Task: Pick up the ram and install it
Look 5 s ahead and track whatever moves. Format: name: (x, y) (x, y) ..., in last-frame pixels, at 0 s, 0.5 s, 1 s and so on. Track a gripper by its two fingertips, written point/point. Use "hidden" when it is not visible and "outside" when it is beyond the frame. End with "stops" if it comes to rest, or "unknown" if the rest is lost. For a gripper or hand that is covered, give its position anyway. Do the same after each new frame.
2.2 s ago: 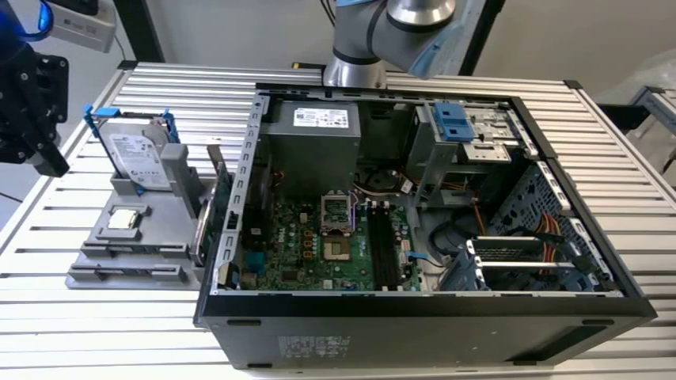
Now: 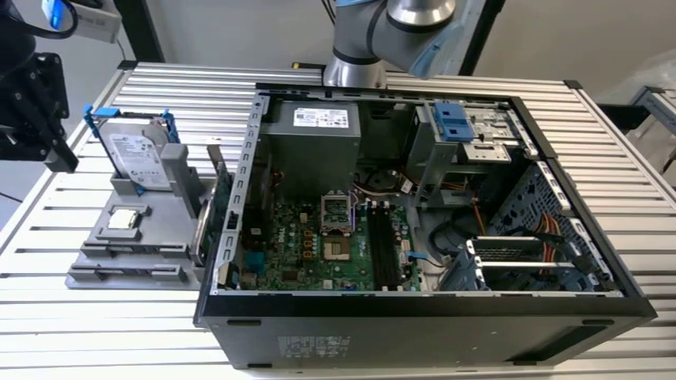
gripper: (66, 165)/(66, 165) (67, 165)/(67, 165) (68, 166)/(68, 166) (68, 165)/(68, 165) (77, 126)/(43, 192) (77, 126)/(42, 192) (78, 128)/(43, 194) (79, 129)/(44, 195) stops

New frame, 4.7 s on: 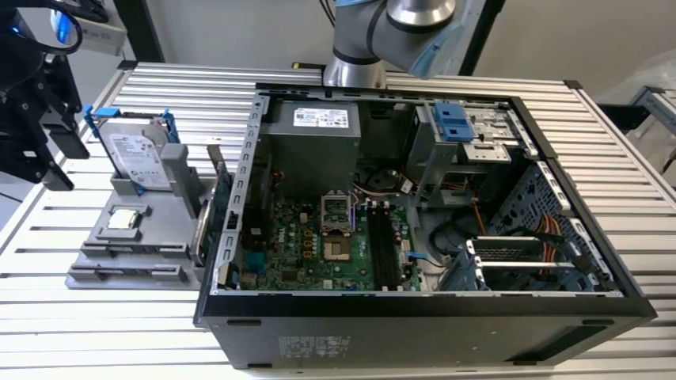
gripper: (81, 133)/(48, 198) (81, 133)/(48, 199) (82, 134)/(49, 199) (83, 136)/(50, 202) (85, 139)/(53, 204) (86, 141)/(54, 206) (88, 143)/(56, 208) (89, 146)/(58, 210) (91, 149)/(61, 213) (93, 152)/(63, 216) (95, 155)/(65, 219)

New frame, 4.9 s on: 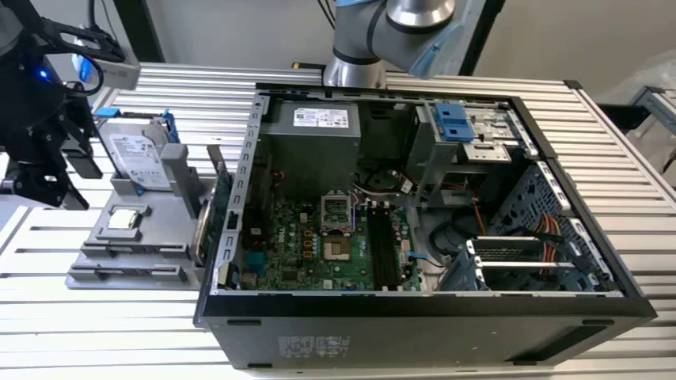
gripper: (94, 154)/(65, 218) (97, 158)/(68, 222) (99, 161)/(70, 225) (101, 164)/(73, 228) (103, 167)/(76, 231) (106, 171)/(80, 234) (109, 175)/(84, 237) (111, 178)/(86, 241) (112, 181)/(87, 245) (113, 185)/(88, 248) (114, 188)/(89, 251)

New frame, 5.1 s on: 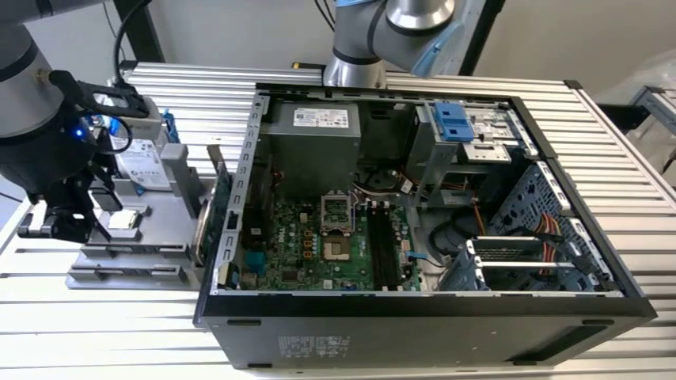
gripper: (115, 188)/(89, 251) (116, 190)/(90, 253) (117, 192)/(92, 255) (118, 194)/(93, 257) (118, 195)/(94, 258) (119, 196)/(94, 258) (120, 197)/(95, 259) (120, 198)/(96, 260) stops

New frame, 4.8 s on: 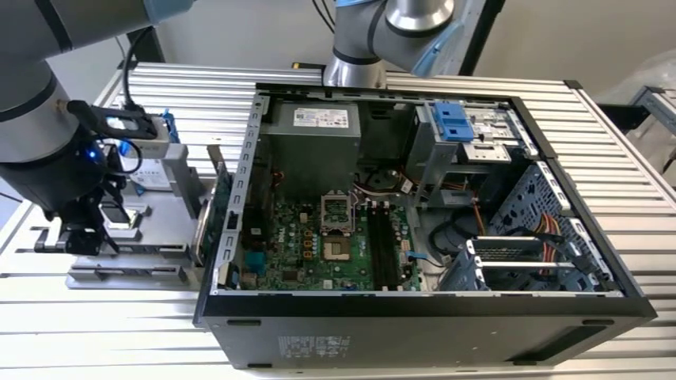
gripper: (122, 201)/(99, 263) (124, 203)/(100, 265) (125, 205)/(101, 266) (125, 206)/(101, 267) (125, 207)/(101, 269) (126, 211)/(102, 272) (127, 213)/(103, 275) (128, 216)/(104, 278) (128, 219)/(105, 281) stops

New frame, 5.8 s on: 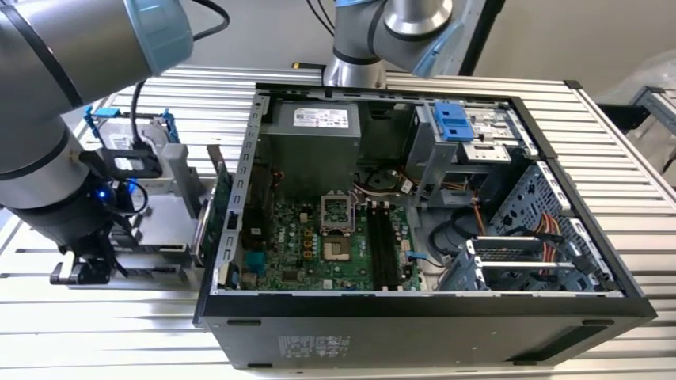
gripper: (131, 227)/(108, 289) (132, 230)/(110, 291) (134, 232)/(112, 293) (135, 235)/(113, 295) (136, 236)/(115, 297) (137, 238)/(116, 298) (137, 238)/(116, 299) (137, 239)/(116, 299) (131, 271)/(131, 271) stops

